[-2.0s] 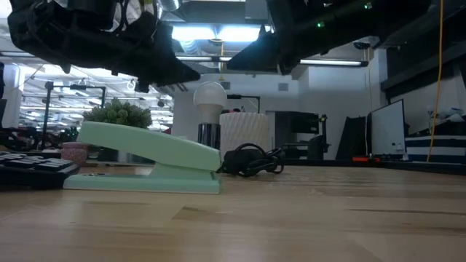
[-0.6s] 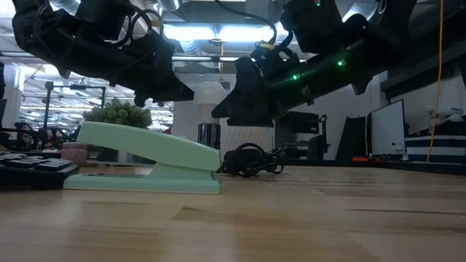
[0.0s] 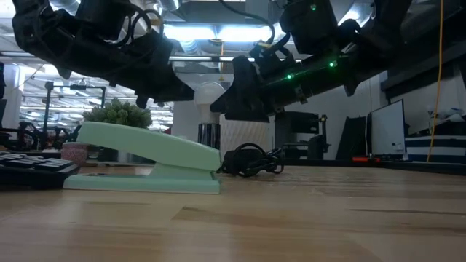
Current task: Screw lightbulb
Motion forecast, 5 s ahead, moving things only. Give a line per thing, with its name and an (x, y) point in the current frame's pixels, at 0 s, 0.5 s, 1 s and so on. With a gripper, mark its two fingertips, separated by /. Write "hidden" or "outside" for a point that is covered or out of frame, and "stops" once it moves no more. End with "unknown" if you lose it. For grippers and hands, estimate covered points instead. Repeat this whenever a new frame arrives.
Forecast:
white light bulb: (210, 107) (212, 106) (213, 107) (213, 108) (217, 108) (220, 107) (220, 108) (220, 108) (223, 108) stops
chrome lamp base: (209, 151) (210, 151) (211, 151) (212, 151) (216, 151) (219, 151) (220, 151) (221, 151) (224, 151) stops
bundled black power cord: (250, 161) (251, 161) (252, 161) (252, 161) (255, 161) (259, 161) (259, 161) (260, 161) (263, 161) stops
robot's left gripper: (197, 96)/(197, 96) (195, 99)/(195, 99) (194, 94)/(194, 94) (197, 92)/(197, 92) (206, 93)/(206, 93) (204, 95)/(204, 95) (202, 82)/(202, 82) (211, 92)/(211, 92) (210, 94)/(210, 94) (210, 78)/(210, 77) (214, 84)/(214, 84)
robot's right gripper: (212, 107)/(226, 116) (214, 111)/(228, 119) (215, 113)/(229, 120) (215, 115)/(229, 122) (215, 115)/(229, 122) (216, 117)/(231, 123) (217, 118)/(231, 124) (216, 117)/(230, 123) (216, 114)/(230, 121) (218, 122)/(232, 127) (218, 119)/(230, 124)

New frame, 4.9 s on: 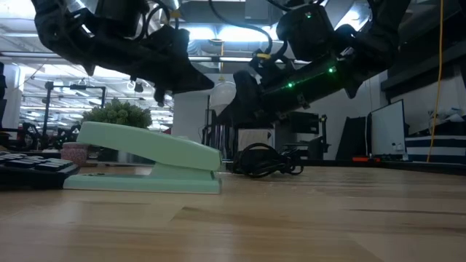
white light bulb: (226, 108) (226, 107) (226, 106) (222, 103) (218, 100) stops
robot's left gripper: (213, 85)/(213, 85) (212, 87)/(212, 87) (210, 88)/(210, 88) (212, 91)/(212, 91) (208, 100)/(208, 100) (197, 121)/(197, 121) (199, 138)/(199, 138) (202, 159)/(202, 159) (200, 159)/(200, 159) (207, 139)/(207, 139) (198, 132)/(198, 132)
robot's right gripper: (218, 121)/(232, 126) (219, 118)/(227, 121) (218, 115)/(227, 118) (217, 117)/(225, 119) (212, 115)/(217, 115) (210, 115)/(214, 114) (210, 112)/(214, 111) (211, 116)/(214, 115) stops

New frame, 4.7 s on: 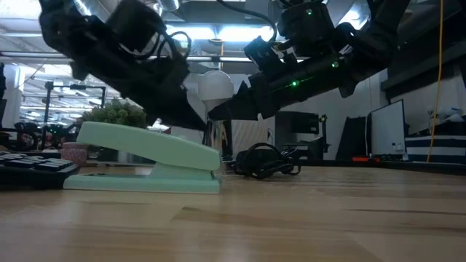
bundled black power cord: (265, 162) (265, 162) (265, 162) (265, 162) (263, 162) (261, 162) (261, 162) (261, 162) (259, 163) (256, 163) (253, 163)
robot's left gripper: (205, 126)/(205, 126) (197, 141)/(197, 141) (202, 156)/(202, 156) (201, 155)/(201, 155) (201, 157)/(201, 157) (205, 149)/(205, 149) (208, 137)/(208, 137) (232, 125)/(232, 125) (253, 157)/(253, 157) (236, 159)/(236, 159) (203, 159)/(203, 159)

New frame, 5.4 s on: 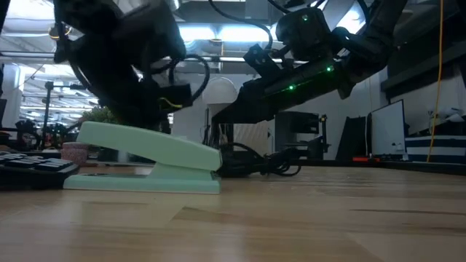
bundled black power cord: (254, 162) (254, 162) (254, 162) (255, 164) (248, 163) (219, 162) (171, 160) hidden hidden hidden hidden
robot's left gripper: (173, 166)/(173, 166) (198, 129)/(198, 129) (248, 121)/(248, 121) (243, 154)/(243, 154) (219, 169)/(219, 169) (184, 167)/(184, 167) (161, 161)/(161, 161) (168, 139)/(168, 139) (167, 123)/(167, 123) (168, 113)/(168, 113) (178, 102)/(178, 102)
robot's right gripper: (215, 123)/(220, 122) (215, 123)/(220, 122) (215, 122)/(220, 121) (214, 121)/(219, 120) (215, 123)/(220, 122) (215, 124)/(220, 123) (214, 123)/(218, 123) (213, 122)/(216, 122) (212, 119)/(213, 120) stops

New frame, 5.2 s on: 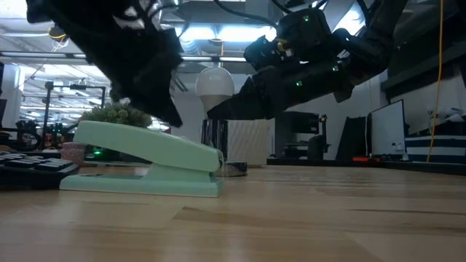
white light bulb: (215, 97) (213, 83) (232, 96) (260, 140) (261, 142) (260, 142) (256, 149) (252, 156) stops
robot's left gripper: (180, 119)/(180, 119) (178, 136)/(178, 136) (178, 136)/(178, 136) (178, 136)/(178, 136) (178, 136)/(178, 136) (178, 136)/(178, 136) (178, 136)/(178, 136) (182, 100)/(182, 100) (161, 18)/(161, 18) outside (123, 53)/(123, 53)
robot's right gripper: (210, 113)/(210, 115) (205, 96)/(206, 99) (224, 108)/(228, 108) (263, 155)/(265, 153) (265, 157)/(267, 158) (264, 157)/(266, 157) (259, 153)/(264, 153) (260, 131)/(264, 133) (275, 60)/(277, 68) (357, 9)/(352, 24) (356, 30)/(347, 48)

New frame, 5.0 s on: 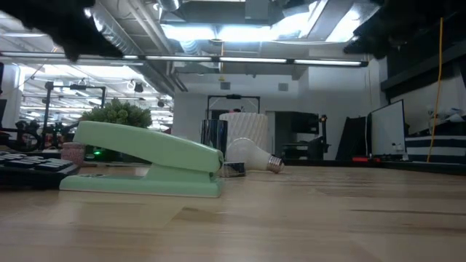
robot's left gripper: (123, 53)/(123, 53) (128, 98)/(128, 98) (127, 103)/(127, 103) (125, 104)/(125, 104) (124, 83)/(124, 83) (121, 65)/(121, 65) stops
robot's right gripper: (356, 30)/(347, 48) (356, 76)/(344, 90) (362, 101)/(351, 111) (362, 96)/(351, 107) (367, 59)/(354, 75) (373, 41)/(359, 59) (380, 29)/(365, 48) (386, 21)/(370, 41) (377, 65)/(362, 80) (375, 65)/(362, 79) (372, 62)/(361, 71)

